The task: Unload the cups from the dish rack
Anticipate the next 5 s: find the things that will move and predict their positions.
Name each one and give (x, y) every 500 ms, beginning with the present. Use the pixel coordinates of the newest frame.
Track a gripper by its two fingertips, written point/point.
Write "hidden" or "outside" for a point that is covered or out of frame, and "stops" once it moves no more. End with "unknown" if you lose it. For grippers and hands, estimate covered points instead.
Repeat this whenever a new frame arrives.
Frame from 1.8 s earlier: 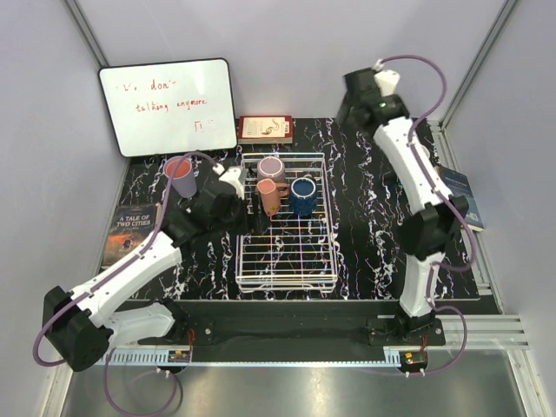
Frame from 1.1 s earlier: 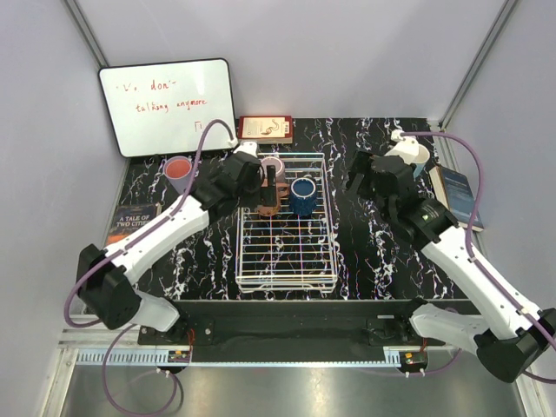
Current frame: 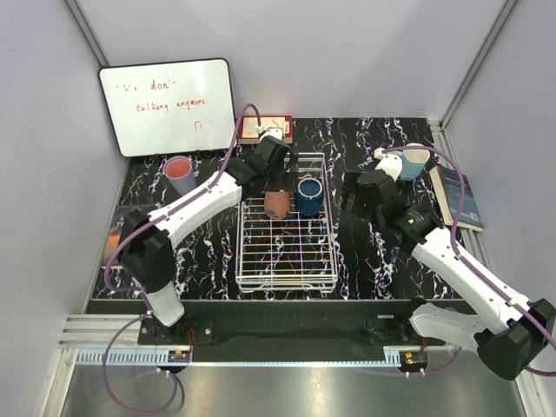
orange mug: (277, 202) (277, 202) (277, 202) (278, 195) (287, 197) (298, 197) (305, 193) (309, 195) (315, 199) (348, 186) (360, 156)
robot's left gripper: (263, 183)/(292, 183) (264, 192)/(292, 194) (267, 195)/(289, 197) (262, 194)/(284, 196) (271, 191)/(290, 193) (283, 191)/(295, 192) (292, 191)/(300, 193) (300, 196)/(304, 194) (303, 198)/(310, 198) (273, 178)/(291, 177) (245, 193)/(266, 190)
robot's right gripper: (342, 196)/(374, 201) (340, 200)/(372, 204) (339, 201)/(370, 206) (340, 201)/(371, 206) (326, 205)/(351, 210) (311, 211)/(321, 213) (304, 207)/(312, 208) (301, 205)/(303, 205) (306, 210)/(308, 209) (336, 193)/(339, 193) (339, 154)/(343, 155)

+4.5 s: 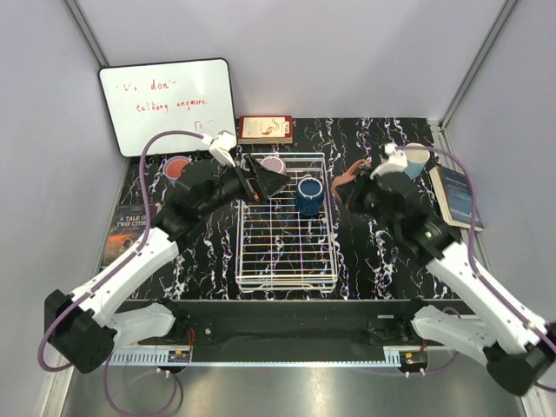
orange mug: (351, 184) (361, 154) (363, 139) (366, 157) (366, 168) (366, 167) (367, 165) hidden hidden hidden hidden
robot's left gripper: (271, 179)/(289, 177) (243, 194)/(265, 191) (238, 208)/(263, 204) (241, 213)/(266, 209) (243, 216)/(268, 212) (243, 218)/(268, 214) (240, 199)/(268, 196) (255, 178)/(283, 174) (257, 182)/(283, 173) (258, 178)/(283, 167) (257, 173)/(281, 162)
robot's right gripper: (338, 188)/(341, 189) (340, 151)/(344, 152) (351, 127)/(354, 129) (355, 152)/(358, 153) (355, 163)/(358, 164) (344, 156)/(362, 163) (326, 123)/(352, 132) (316, 156)/(346, 162) (315, 161)/(344, 166) (313, 169)/(341, 173) (312, 171)/(340, 174)

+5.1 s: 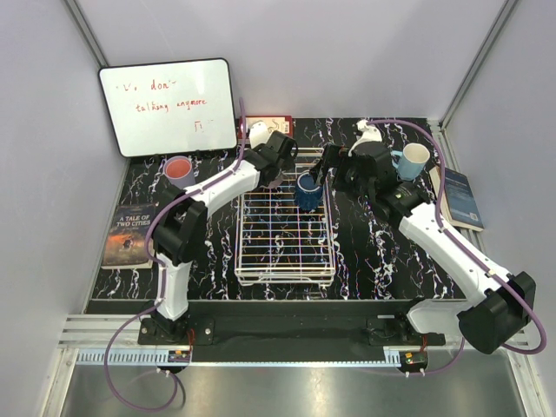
dark blue mug: (308, 191) (308, 191) (308, 191) (308, 191) (308, 191) (308, 191) (308, 190) (306, 187) (305, 185) (309, 179) (310, 180)
robot's left gripper: (256, 173)/(281, 162) (257, 164)/(286, 156) (280, 173)/(310, 174) (289, 180)/(318, 184) (295, 183)/(323, 189) (297, 187)/(324, 194) (298, 185)/(323, 192) (293, 186)/(317, 193) (287, 183)/(310, 184) (300, 184)/(310, 179) (309, 181)/(309, 176)
robot's right gripper: (312, 171)/(340, 175) (313, 171)/(341, 175) (315, 169)/(344, 173) (316, 172)/(344, 175) (316, 173)/(344, 177) (318, 177)/(346, 181) (318, 179)/(346, 183) (320, 177)/(349, 181) (328, 172)/(357, 178) (327, 179)/(354, 184) (324, 180)/(342, 183)

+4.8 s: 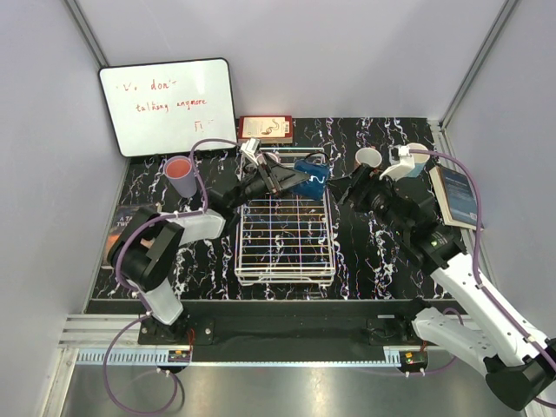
dark blue mug: (311, 178) (309, 185) (306, 187) (304, 188) (308, 191) (311, 195) (323, 198) (358, 201) (390, 208) (397, 211) (397, 208)
robot's left gripper: (307, 182)/(309, 175) (310, 187)/(310, 183) (308, 190)/(306, 186) (305, 191)/(302, 186) (312, 200)/(308, 198) (314, 203)/(308, 199) (309, 201)/(304, 198) (280, 188)/(284, 182) (243, 193)/(264, 188) (229, 203)/(253, 197) (226, 205)/(251, 199)
robot's right gripper: (327, 181)/(348, 185) (316, 179)/(329, 181) (312, 180)/(319, 181) (304, 179)/(308, 180) (308, 189)/(311, 189) (308, 193)/(310, 193) (314, 197)/(315, 197) (356, 184)/(358, 185) (384, 199)/(387, 200) (387, 195)/(389, 196) (388, 196)/(390, 197)

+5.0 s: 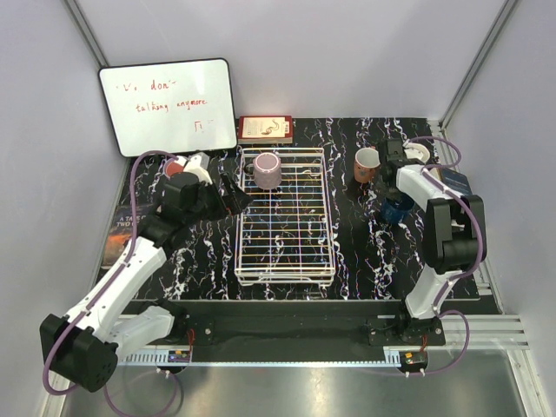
pale pink mug: (267, 170) (267, 170) (267, 170) (267, 170) (267, 170) (266, 170) (266, 170) (267, 170) (270, 171) (282, 175) (302, 192)
robot's left gripper: (226, 205)/(251, 199) (224, 206)/(249, 199) (220, 203)/(246, 197) (236, 171)/(265, 166) (255, 160)/(283, 158) (251, 162)/(279, 158) (252, 168)/(279, 164) (256, 167)/(278, 165) (255, 168)/(279, 166) (267, 169)/(292, 167) (293, 191)/(307, 185)
robot's right gripper: (388, 196)/(390, 197) (390, 194)/(394, 196) (372, 165)/(396, 179) (329, 177)/(357, 185) (321, 183)/(348, 189) (319, 182)/(345, 188) (319, 185)/(345, 190) (319, 185)/(345, 190) (319, 186)/(345, 191) (324, 181)/(350, 188) (328, 190)/(350, 195)

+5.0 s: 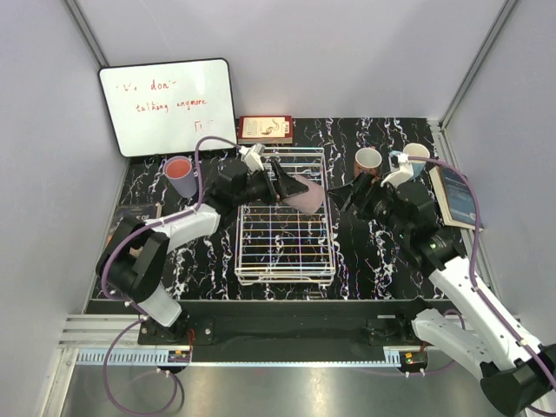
pale pink mug: (304, 194) (307, 194) (308, 202) (309, 209) (313, 208) (326, 207) (353, 200) (366, 207) (367, 210) (355, 202) (358, 201)
robot's left gripper: (293, 193)/(306, 186) (300, 192)/(302, 189) (304, 205)/(304, 201) (307, 208)/(306, 204) (308, 204)/(306, 201) (315, 211)/(312, 208) (298, 197)/(295, 193) (280, 198)/(299, 198) (243, 223)/(269, 221) (240, 229)/(267, 226) (240, 233)/(267, 230)
robot's right gripper: (329, 191)/(350, 196) (325, 200)/(336, 204) (315, 197)/(323, 201) (310, 202)/(314, 204) (309, 197)/(309, 198) (314, 208)/(315, 208) (339, 199)/(340, 199) (369, 213)/(371, 214) (358, 202)/(361, 203) (343, 196)/(345, 197) (346, 196)/(349, 196)

